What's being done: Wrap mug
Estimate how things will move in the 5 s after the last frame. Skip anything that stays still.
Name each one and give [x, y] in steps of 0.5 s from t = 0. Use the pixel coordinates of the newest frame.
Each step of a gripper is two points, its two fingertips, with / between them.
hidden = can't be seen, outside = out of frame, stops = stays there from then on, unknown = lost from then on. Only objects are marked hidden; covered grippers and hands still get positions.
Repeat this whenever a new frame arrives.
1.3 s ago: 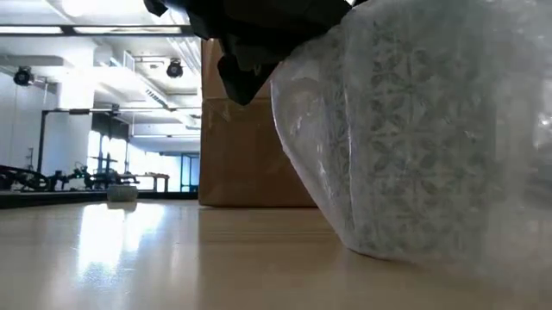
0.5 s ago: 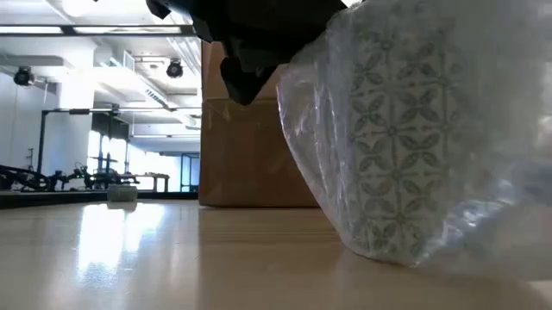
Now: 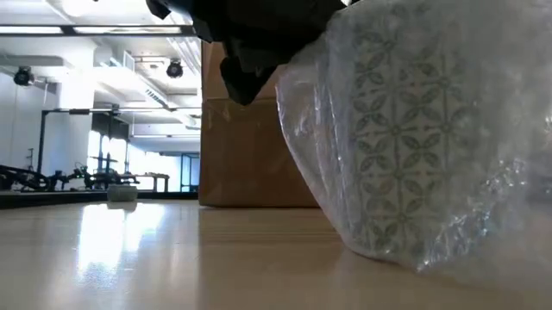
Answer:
right gripper: [397, 26]/[418, 26] [400, 29]/[420, 29] [403, 32]/[421, 32] [405, 34]/[423, 34] [399, 38]/[416, 38] [394, 44]/[411, 44] [396, 47]/[413, 47] [397, 44]/[414, 44] [397, 43]/[414, 43] [392, 46]/[409, 46] [392, 52]/[410, 52]

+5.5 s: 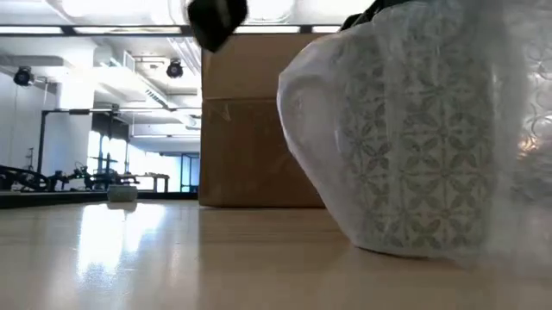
patterned ceramic mug: [409, 133] [410, 133] [412, 134] [414, 134] [416, 135] [418, 135] [419, 135] [421, 135] [425, 134] [429, 133] [432, 134]
clear bubble wrap sheet: [430, 133] [431, 133] [432, 134] [434, 134] [435, 134] [436, 134] [436, 135] [437, 135] [439, 133] [441, 131] [443, 133]
left gripper: outside [358, 69]/[341, 74] [374, 68]/[357, 75] [383, 68]/[367, 75] [385, 69]/[370, 76] [386, 69]/[371, 76] [387, 69]/[373, 76] [389, 69]/[374, 76] [390, 70]/[376, 77] [392, 71]/[378, 77] [395, 69]/[380, 76]
right gripper: [397, 56]/[414, 56] [397, 56]/[414, 56] [397, 51]/[414, 51] [398, 47]/[416, 47] [400, 44]/[420, 44] [405, 46]/[426, 46] [421, 54]/[438, 54] [413, 48]/[430, 48] [409, 50]/[427, 50] [405, 52]/[423, 52] [424, 64]/[441, 64]

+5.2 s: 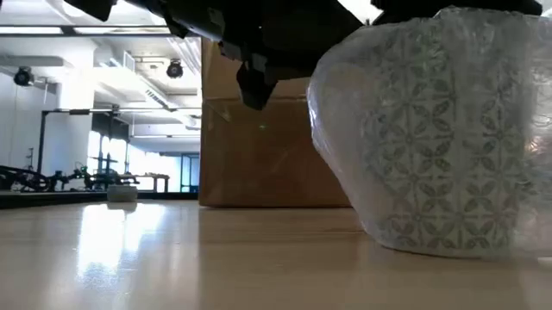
right gripper: [431, 69]/[448, 69] [418, 64]/[436, 64] [417, 62]/[434, 62] [428, 65]/[445, 65] [436, 54]/[453, 54] [435, 53]/[452, 53] [416, 53]/[433, 53] [409, 53]/[426, 53] [414, 56]/[431, 56] [405, 52]/[423, 52] [405, 47]/[427, 47]

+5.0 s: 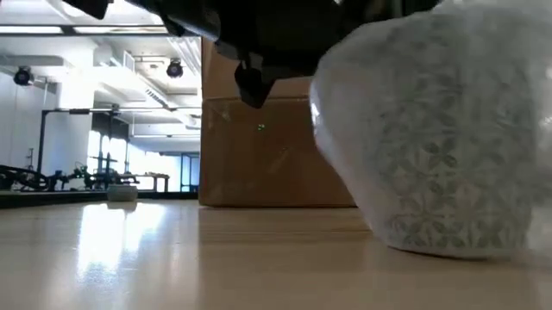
left gripper: [394, 65]/[379, 72] [396, 65]/[381, 72] [397, 65]/[382, 72] [397, 65]/[383, 72] [397, 65]/[382, 72] [396, 65]/[381, 71] [396, 64]/[381, 71] [395, 63]/[380, 70] [396, 63]/[382, 70] [391, 42]/[375, 46] [384, 16]/[366, 17]
right gripper: [405, 47]/[427, 47] [424, 39]/[446, 39] [430, 38]/[452, 38] [431, 54]/[451, 54] [442, 66]/[459, 66] [438, 66]/[455, 66] [417, 56]/[435, 56] [434, 52]/[443, 54] [446, 34]/[415, 41] [469, 65]/[415, 70] [494, 108]/[423, 110]

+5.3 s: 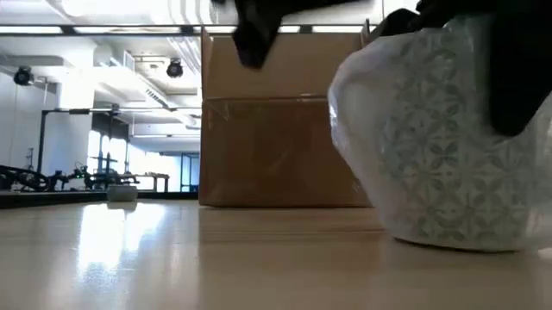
patterned ceramic mug: [448, 133] [391, 101] [334, 69] [277, 36] hidden hidden hidden hidden hidden hidden hidden
clear bubble wrap sheet: [451, 133] [393, 100] [336, 67] [278, 34] hidden hidden hidden hidden hidden hidden hidden
left gripper: [379, 0]/[361, 0] outside outside outside outside outside outside outside outside outside [145, 24]/[140, 29]
right gripper: [509, 134]/[427, 133] [436, 106]/[377, 107] [364, 78]/[326, 80] [292, 50]/[276, 53] [285, 81]/[272, 84] [280, 88]/[274, 90] [278, 62]/[286, 62] [276, 35]/[297, 35] outside outside [374, 47]/[377, 52]

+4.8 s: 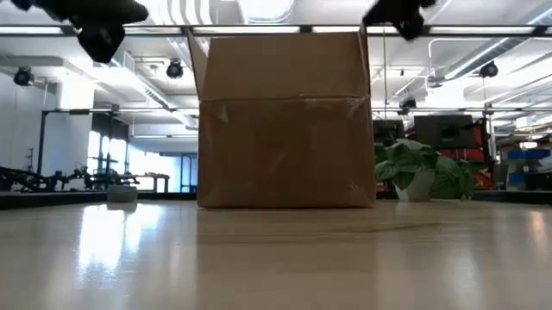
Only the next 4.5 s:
left gripper: [147, 11]/[143, 17] [148, 38]/[144, 44] [158, 70]/[154, 75] [163, 99]/[159, 104] [164, 102]/[161, 106] [148, 85]/[145, 90] [134, 63]/[130, 68] [138, 68]/[134, 73] [149, 90]/[146, 95] [150, 102]/[147, 106]
right gripper: [362, 20]/[367, 24] [388, 64]/[392, 69] [408, 77]/[412, 82] [421, 91]/[424, 96] [426, 91]/[430, 97] [429, 93]/[432, 99] [428, 103]/[431, 108] stops

